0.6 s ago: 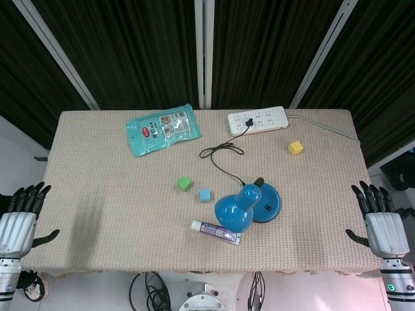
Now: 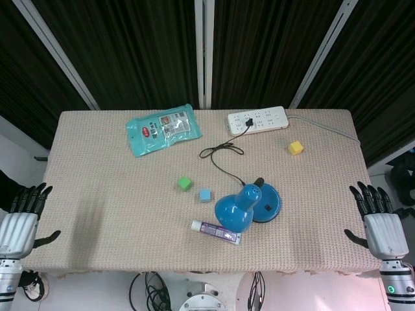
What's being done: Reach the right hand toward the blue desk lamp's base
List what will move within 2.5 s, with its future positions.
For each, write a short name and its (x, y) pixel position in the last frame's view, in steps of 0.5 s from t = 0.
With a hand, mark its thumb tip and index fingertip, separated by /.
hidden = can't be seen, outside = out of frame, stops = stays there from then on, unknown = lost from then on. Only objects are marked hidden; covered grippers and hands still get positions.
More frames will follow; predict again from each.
right robot hand: (345, 231)/(350, 187) (338, 220)/(322, 194) (297, 222)/(280, 202) (285, 225)/(267, 207) (287, 227)/(267, 207) (289, 228)/(267, 207)

